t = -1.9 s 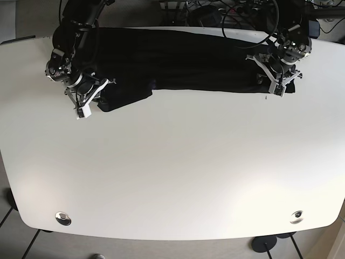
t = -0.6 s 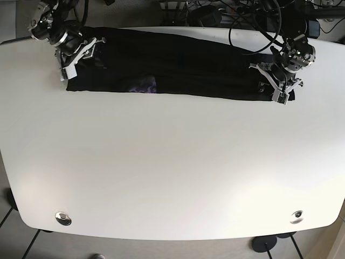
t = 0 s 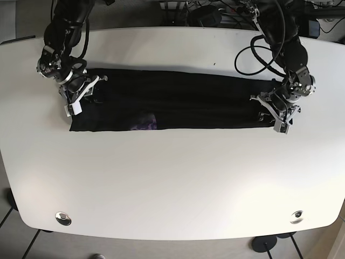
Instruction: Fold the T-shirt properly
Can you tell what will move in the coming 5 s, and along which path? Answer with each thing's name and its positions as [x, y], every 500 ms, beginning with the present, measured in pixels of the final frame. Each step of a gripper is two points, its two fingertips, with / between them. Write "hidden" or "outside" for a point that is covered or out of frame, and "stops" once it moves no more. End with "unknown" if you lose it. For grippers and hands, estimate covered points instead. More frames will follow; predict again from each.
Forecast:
black printed T-shirt: [175, 101] [175, 103] [175, 103] [159, 103] [150, 104] [149, 104] [147, 103] [146, 103] stops
robot's left gripper: [266, 114]/[259, 112] [301, 114]/[284, 114] [282, 106]/[275, 107] [226, 110]/[224, 108] [193, 107]/[191, 106] [185, 118]/[172, 109] [214, 137]/[204, 132] [221, 128]/[219, 127] [217, 124]/[214, 123] [222, 133]/[219, 131] [226, 129]/[223, 128]
robot's right gripper: [98, 100]/[95, 100] [96, 104]/[93, 104] [97, 104]/[94, 104] [100, 104]/[97, 104] [100, 104]/[97, 104] [101, 102]/[98, 103] [100, 111]/[97, 111] [188, 112]/[185, 115] [164, 123]/[161, 124] [80, 134]/[65, 132] [70, 110]/[56, 101]

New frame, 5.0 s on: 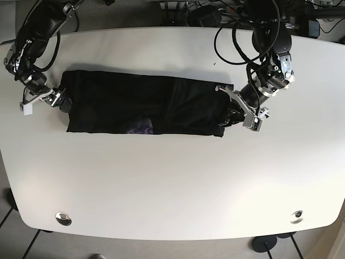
black printed T-shirt: [144, 104] [148, 104] [162, 114] [169, 117] [171, 116] [171, 115] [172, 114] [177, 117] [183, 123] [188, 127] [192, 128]
robot's left gripper: [226, 129]/[223, 128] [223, 117]/[220, 116] [205, 112]/[203, 111] [198, 111]/[195, 110] [219, 125]/[217, 124] [278, 119]/[275, 118] [210, 125]/[208, 123] [194, 102]/[192, 100] [212, 141]/[210, 140] [201, 182]/[197, 178] [198, 144]/[176, 134]
robot's right gripper: [70, 110]/[56, 101] [89, 107]/[87, 106] [123, 127]/[120, 127] [181, 122]/[178, 123] [203, 121]/[180, 135] [186, 97]/[164, 107] [183, 130]/[159, 141] [153, 162]/[145, 163] [136, 133]/[128, 135] [170, 103]/[162, 107] [150, 116]/[142, 120]

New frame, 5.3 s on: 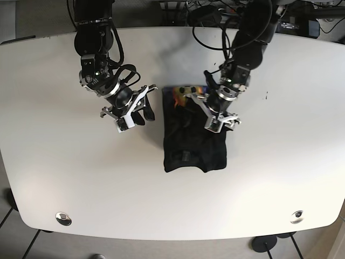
black printed T-shirt: [195, 128] [309, 123] [342, 98] stops
robot's left gripper: [219, 138]/[196, 128] [326, 121]/[307, 116] outside [313, 154]/[293, 142] [243, 130]/[219, 117] [241, 63]/[213, 58] outside outside outside [234, 3]/[215, 1] [231, 2]/[212, 0]
robot's right gripper: [151, 121]/[142, 124] [148, 124]/[139, 127] [147, 122]/[139, 126] [144, 118]/[135, 121] [122, 113]/[114, 116] [99, 76]/[90, 78] [109, 7]/[105, 8] outside [121, 6]/[118, 6] [121, 10]/[117, 10] [110, 12]/[106, 12]

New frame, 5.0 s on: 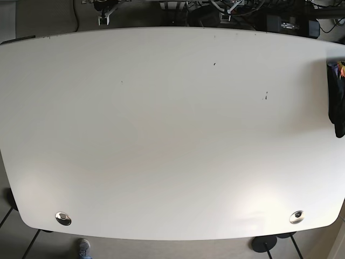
robot's left gripper: [231, 2]/[212, 0] [230, 26]/[211, 25] [230, 23]/[211, 21] stops
robot's right gripper: [110, 12]/[106, 12] [128, 15]/[124, 15] [129, 16]/[125, 16] [130, 28]/[126, 28] [134, 28]/[130, 28] stops

